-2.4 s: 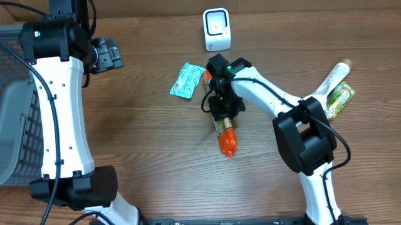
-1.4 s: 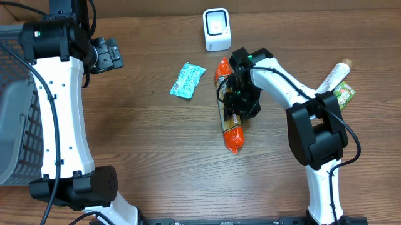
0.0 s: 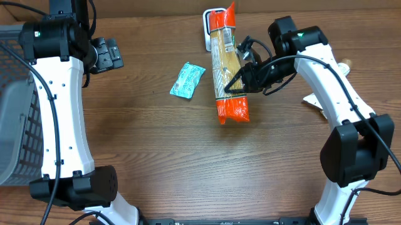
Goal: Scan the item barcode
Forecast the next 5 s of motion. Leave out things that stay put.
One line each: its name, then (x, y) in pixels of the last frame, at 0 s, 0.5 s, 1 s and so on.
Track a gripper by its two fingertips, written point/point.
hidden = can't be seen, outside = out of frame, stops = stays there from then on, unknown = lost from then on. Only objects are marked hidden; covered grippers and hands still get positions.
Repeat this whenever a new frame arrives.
orange-ended spaghetti pack: (227, 65) (233, 38) (237, 22) (238, 14) (228, 23) (241, 20) (241, 24) (241, 24) (295, 21) (315, 57) (336, 85)
white tube with gold cap: (330, 85) (330, 85) (330, 85) (330, 85) (330, 85) (330, 85) (330, 85) (330, 85) (330, 85) (330, 86) (345, 99)
green snack packet: (338, 101) (338, 101) (338, 101) (338, 101) (338, 101) (338, 101) (338, 101) (338, 101) (338, 101) (338, 101) (351, 115)
robot's right gripper: (227, 92)/(228, 91) (231, 72)/(233, 72) (235, 24)/(238, 23) (246, 25)/(248, 24) (247, 31)/(248, 29) (258, 27)/(259, 25) (259, 33)/(261, 31) (260, 33)/(262, 32) (274, 16)/(277, 15) (307, 65)/(309, 67) (315, 90)/(317, 92)

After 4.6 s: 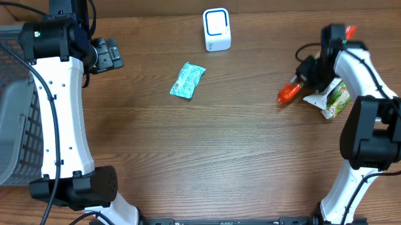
orange-ended spaghetti pack: (316, 66) (341, 89) (344, 95) stops
teal wipes packet: (187, 81) (187, 81) (187, 81) (187, 81) (187, 81) (187, 80) (189, 85) (194, 94) (190, 95) (190, 89) (204, 68)
white tube with gold cap: (330, 86) (348, 102) (360, 111) stops
green snack packet: (338, 101) (354, 118) (363, 130) stops
robot's right gripper: (300, 80)/(302, 81) (321, 97)/(323, 99) (318, 62)/(339, 83) (218, 41)/(244, 47) (184, 73)/(206, 74) (184, 67)/(200, 59) (199, 81)/(202, 80) (200, 94)/(219, 93) (200, 91)/(210, 91) (191, 99)/(192, 99) (219, 79)/(219, 79)

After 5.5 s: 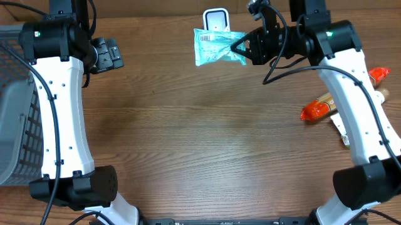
teal wipes packet: (219, 47) (224, 38) (222, 23) (221, 10) (223, 11) (224, 13) (226, 10) (229, 7) (228, 6) (237, 16) (251, 32)
robot's right gripper: (233, 47)/(233, 47) (239, 38)/(239, 38) (235, 7)/(235, 7) (234, 8)/(234, 8) (233, 5)/(233, 5) (232, 9)/(232, 9) (232, 6)/(232, 6) (233, 3)/(233, 3) (233, 3)/(233, 3) (235, 11)/(235, 11) (265, 28)/(265, 28)

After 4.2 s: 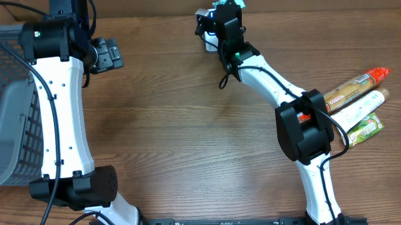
teal wipes packet: (228, 6) (242, 22) (289, 31) (321, 53) (326, 71) stops
robot's right gripper: (231, 2)/(231, 2) (235, 22)/(235, 22) (307, 28)/(307, 28) (344, 67)/(344, 67) (332, 64)/(363, 68) outside outside outside outside (338, 52)/(396, 38) (301, 113)/(342, 101)

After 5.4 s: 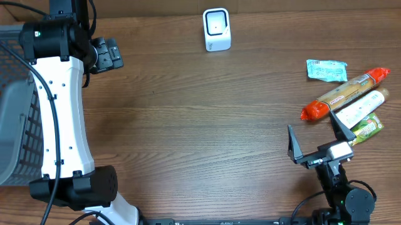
robot's left gripper: (75, 72)/(112, 61) (75, 72)/(112, 61) (75, 72)/(112, 61) (75, 72)/(112, 61) (69, 70)/(107, 60) (58, 57)/(101, 49) (75, 105)/(117, 101) (92, 126)/(130, 123) (104, 133)/(139, 133) stops
robot's right gripper: (290, 126)/(328, 112) (285, 133)/(319, 121) stops

